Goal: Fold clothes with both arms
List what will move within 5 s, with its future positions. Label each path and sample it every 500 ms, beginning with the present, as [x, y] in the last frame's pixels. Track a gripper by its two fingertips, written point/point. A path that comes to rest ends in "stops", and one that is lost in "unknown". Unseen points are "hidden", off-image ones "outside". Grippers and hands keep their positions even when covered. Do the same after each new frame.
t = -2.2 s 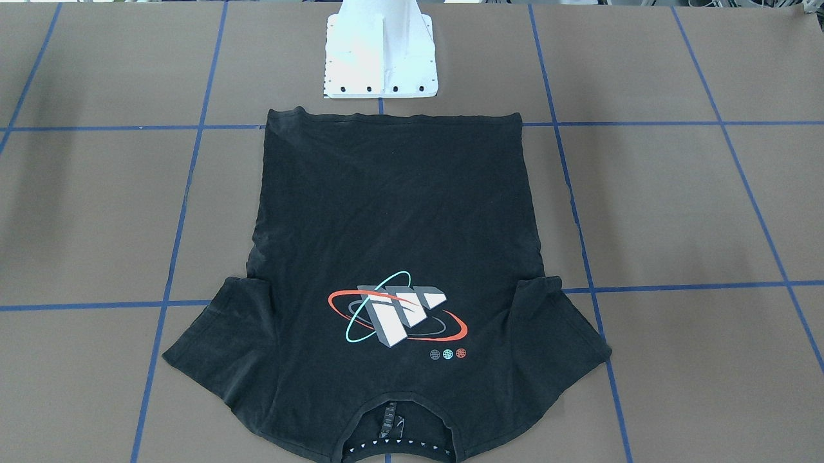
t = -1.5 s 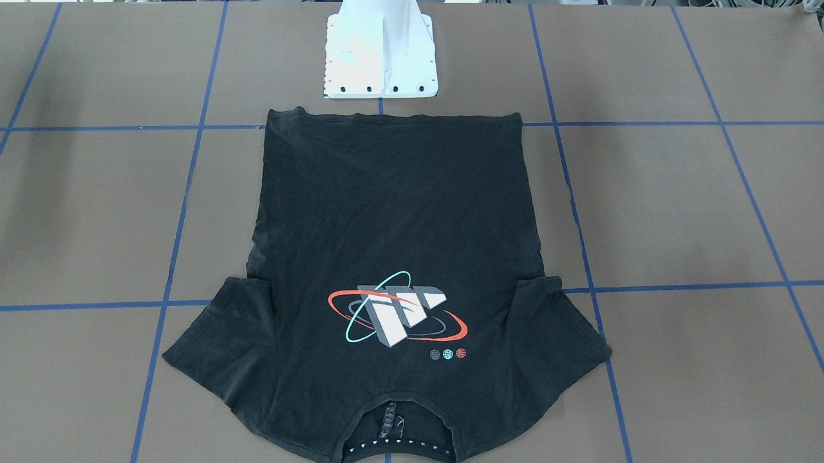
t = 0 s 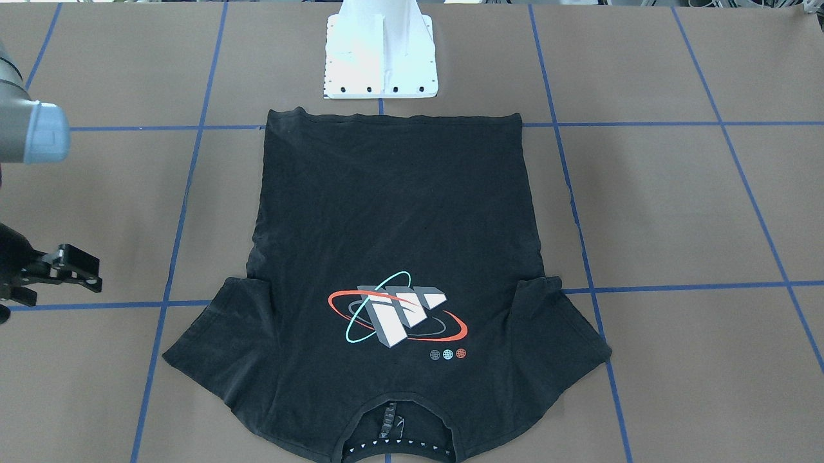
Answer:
robot's right gripper: [100, 288]/[40, 302] [186, 351]/[133, 363] [201, 361]/[152, 372] [193, 362]/[150, 370] [188, 359]/[157, 365] [189, 352]/[161, 357] [192, 351]/[172, 355] [185, 352]/[177, 353] [185, 347]/[183, 348] [229, 336]/[226, 336] [310, 332]/[308, 332]

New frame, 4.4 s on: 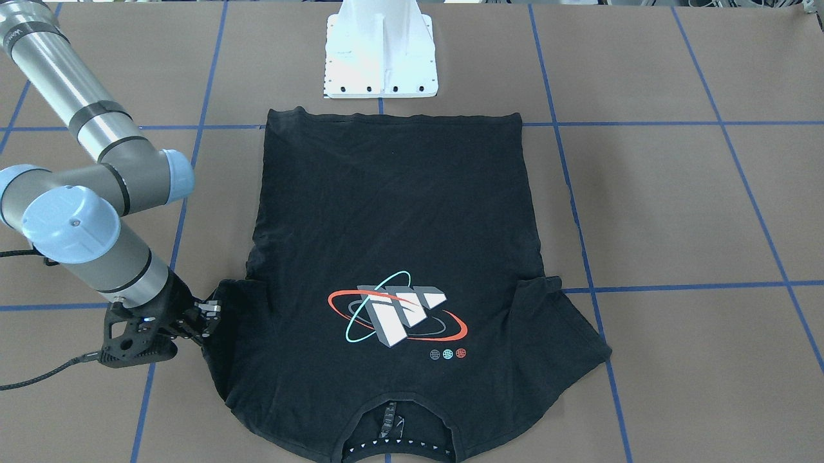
robot's left gripper: outside outside outside outside/[818, 233] [819, 295]/[766, 275] [736, 333]/[686, 321] [673, 350]/[625, 341] [638, 361]/[594, 357] [622, 362]/[591, 360] [618, 362]/[595, 360] [615, 360]/[601, 359]
robot's right gripper: [209, 340]/[207, 341] [291, 329]/[289, 330] [335, 335]/[333, 335] [353, 337]/[324, 338] [340, 338]/[287, 339] [258, 315]/[202, 324] [157, 296]/[98, 310] [142, 293]/[83, 307] stops

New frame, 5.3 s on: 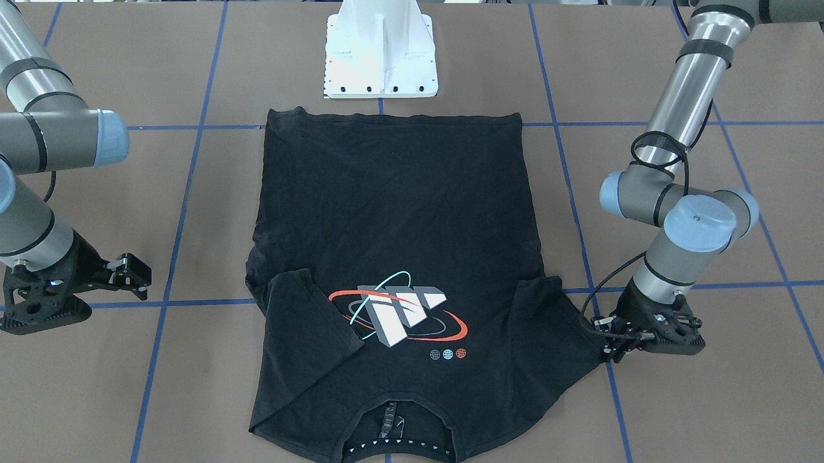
robot's left gripper: [613, 359]/[602, 358] [607, 358]/[606, 358] [593, 351]/[592, 351] [556, 348]/[556, 348] [477, 339]/[477, 340] [461, 343]/[461, 343] [467, 343]/[448, 346] [516, 308]/[470, 304] [552, 238]/[510, 229] [552, 178]/[513, 167] [529, 136]/[493, 127]
robot's right gripper: [144, 296]/[85, 309] [144, 296]/[85, 309] [145, 296]/[86, 309] [146, 296]/[87, 309] [147, 296]/[88, 309] [148, 295]/[90, 308] [151, 295]/[93, 308] [189, 286]/[134, 294] [228, 220]/[179, 224] [238, 147]/[192, 149] [243, 115]/[200, 117]

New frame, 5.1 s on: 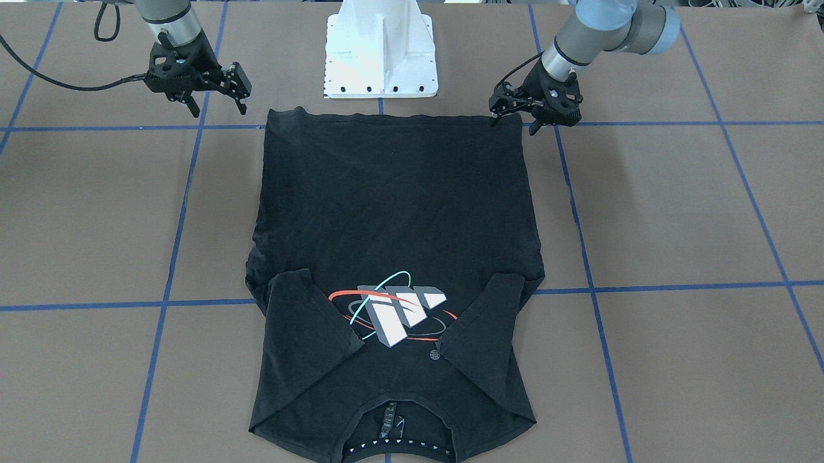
robot's left gripper: [528, 134]/[492, 126] [530, 124]/[495, 116] [525, 122]/[494, 114] [513, 121]/[499, 118] [506, 120]/[506, 119] stops
robot's right gripper: [243, 113]/[200, 116] [245, 109]/[203, 112] [246, 108]/[204, 112] [246, 108]/[204, 112] [248, 108]/[206, 111] [271, 108]/[231, 110] [281, 112]/[244, 114] [280, 112]/[251, 114] [279, 113]/[255, 115] [281, 116]/[263, 117] [273, 117]/[273, 117]

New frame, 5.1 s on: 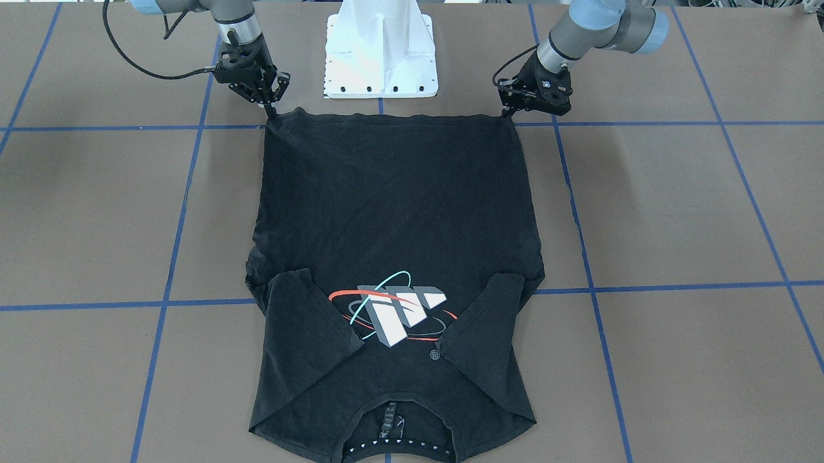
black printed T-shirt: [393, 286] [397, 251] [401, 216] [402, 213] [402, 219] [403, 238] [405, 257] [405, 273] [405, 277] stops
robot's left gripper: [504, 117]/[503, 117] [499, 97]/[499, 97] [510, 41]/[509, 41] [511, 21]/[511, 21] [520, 105]/[519, 105] [542, 177]/[541, 177] [557, 207]/[556, 207] [569, 263]/[568, 263] [568, 313]/[567, 313] [566, 332]/[565, 332] [566, 333]/[565, 333]
robot's right gripper: [273, 117]/[273, 117] [277, 100]/[276, 100] [264, 51]/[264, 51] [264, 25]/[264, 25] [273, 96]/[273, 96] [254, 148]/[253, 148] [245, 201]/[244, 201] [243, 261]/[242, 261] [248, 303]/[248, 303] [243, 323]/[242, 323] [236, 327]/[236, 327]

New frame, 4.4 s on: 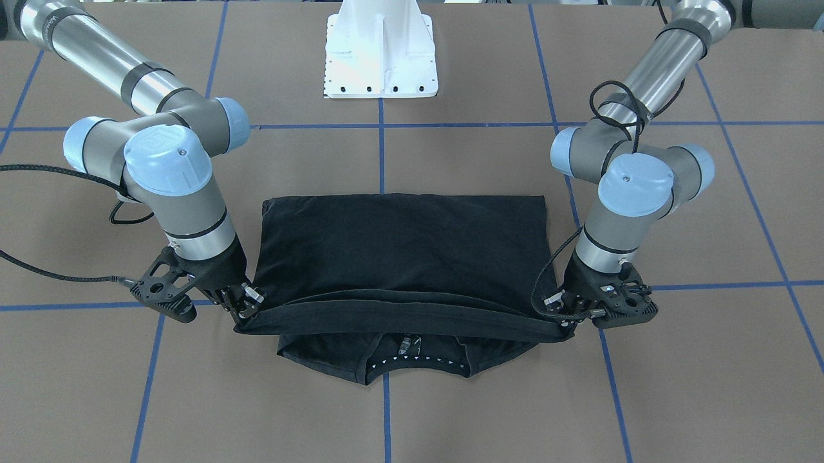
black printed T-shirt: [404, 280] [404, 281] [404, 281] [404, 282] [404, 282] [404, 282] [404, 282] [404, 282] [404, 282] [413, 282] [430, 283]
robot's left gripper: [565, 331]/[564, 331] [566, 333]/[565, 333] [570, 332]/[561, 333] [602, 297]/[555, 291] [602, 248]/[560, 237] [563, 218]/[526, 205] [552, 211]/[517, 199] [547, 209]/[513, 197] [535, 207]/[518, 202] [529, 203]/[528, 203] [559, 222]/[558, 221]
robot's right gripper: [245, 322]/[244, 321] [238, 326]/[237, 326] [238, 329]/[231, 327] [255, 317]/[209, 308] [245, 281]/[196, 279] [252, 267]/[203, 266] [252, 267]/[204, 266] stops

